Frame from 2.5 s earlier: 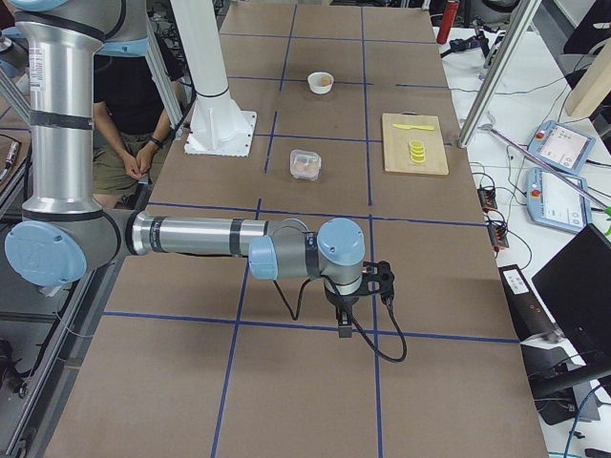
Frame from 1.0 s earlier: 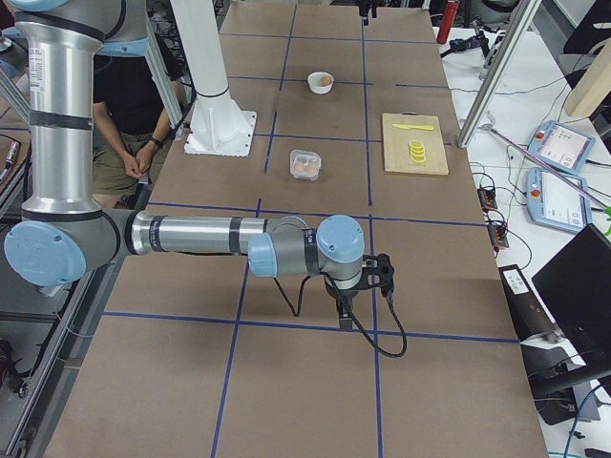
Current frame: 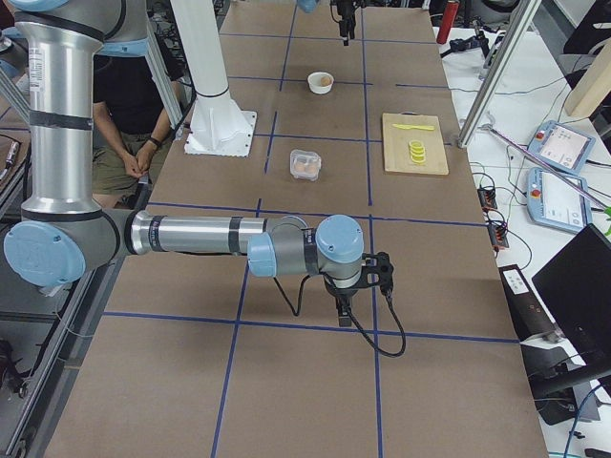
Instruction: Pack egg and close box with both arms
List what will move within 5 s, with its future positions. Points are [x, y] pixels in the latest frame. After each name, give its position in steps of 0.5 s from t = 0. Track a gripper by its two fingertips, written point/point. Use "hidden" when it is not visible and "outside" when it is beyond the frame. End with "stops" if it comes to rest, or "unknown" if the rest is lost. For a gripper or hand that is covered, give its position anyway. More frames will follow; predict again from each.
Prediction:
robot's left gripper: [353, 40]/[347, 46] [343, 56]/[335, 63] [334, 66]/[327, 74] [331, 70]/[324, 78] [329, 74]/[322, 81] [328, 75]/[322, 82] [326, 77]/[319, 84] stops

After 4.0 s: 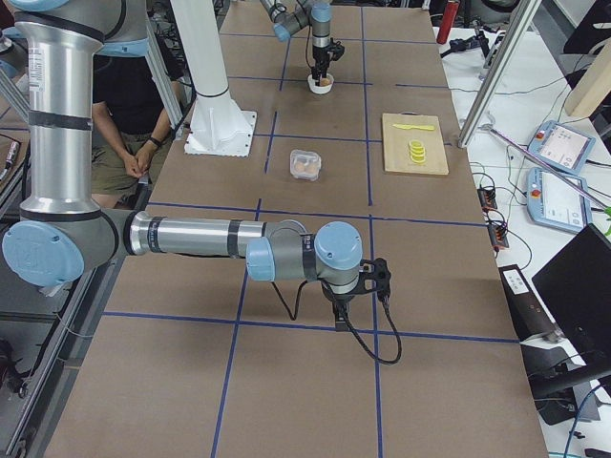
robot's left gripper: [324, 79]/[318, 86] [325, 81]/[319, 88] [325, 81]/[319, 88] [325, 82]/[320, 88] [324, 83]/[320, 88] [325, 82]/[321, 87] [325, 80]/[321, 85] [322, 76]/[318, 80] [322, 73]/[317, 77] [333, 69]/[329, 73] [336, 81]/[333, 85]

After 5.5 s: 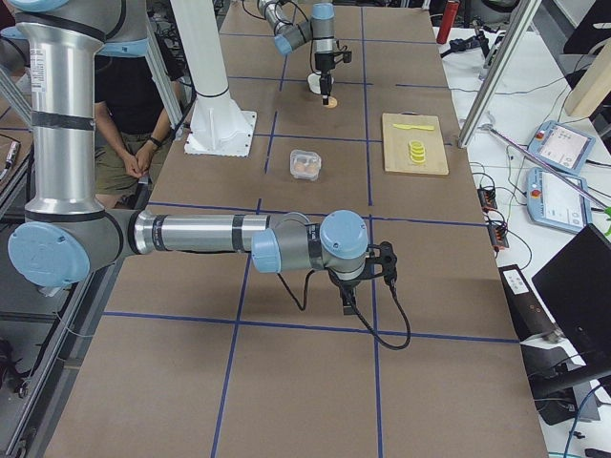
brown egg: [330, 102] [318, 124] [313, 137] [312, 145] [311, 153] [310, 156] [311, 158] [311, 159] hidden hidden hidden
robot's left gripper: [329, 103]/[327, 105] [315, 125]/[313, 127] [311, 145]/[308, 147] [309, 149]/[307, 152] [309, 150]/[306, 152] [309, 150]/[305, 154] [310, 148]/[305, 152] [321, 136]/[315, 140] [333, 110]/[327, 114] [345, 81]/[339, 88] [360, 57]/[354, 64]
robot's right gripper: [345, 271]/[348, 306] [345, 272]/[349, 306] [346, 270]/[350, 304] [346, 270]/[350, 304] [346, 270]/[350, 304] [346, 269]/[350, 303] [346, 269]/[351, 303] [347, 262]/[351, 296] [347, 230]/[346, 262] [337, 219]/[334, 247] [324, 205]/[321, 228]

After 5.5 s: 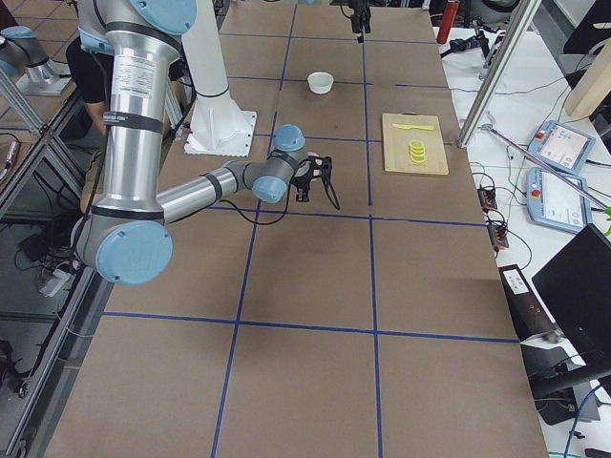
robot's left gripper: [369, 35]/[362, 44] [371, 30]/[363, 39] [371, 29]/[363, 38] [371, 29]/[364, 38] [372, 27]/[365, 36] [374, 16]/[368, 27] outside/[373, 2] outside outside outside outside
robot's right gripper: [308, 192]/[307, 203] [301, 180]/[301, 180] [304, 168]/[304, 168] [310, 144]/[310, 144] [309, 116]/[309, 116] [311, 103]/[311, 105] [327, 97]/[325, 114] [345, 130]/[347, 150] [359, 190]/[367, 213] [359, 251]/[369, 281] [343, 280]/[349, 313]

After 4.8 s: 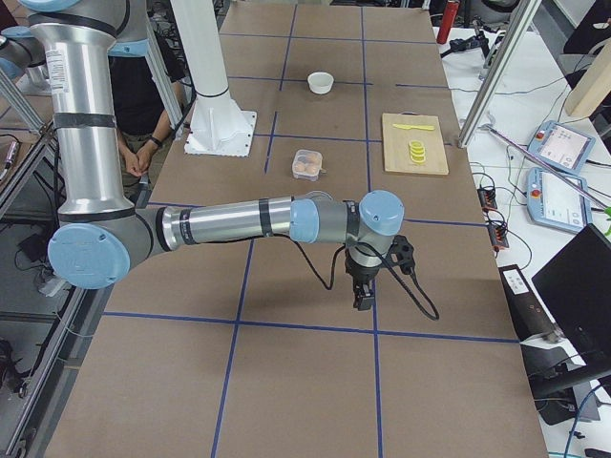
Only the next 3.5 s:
robot's left gripper: outside outside outside stops
robot's right gripper: [349, 273]/[357, 305] [338, 284]/[342, 318] [332, 289]/[335, 323] [329, 291]/[331, 326] [329, 291]/[330, 326] [331, 290]/[333, 325] [338, 288]/[341, 322] [339, 289]/[341, 324]

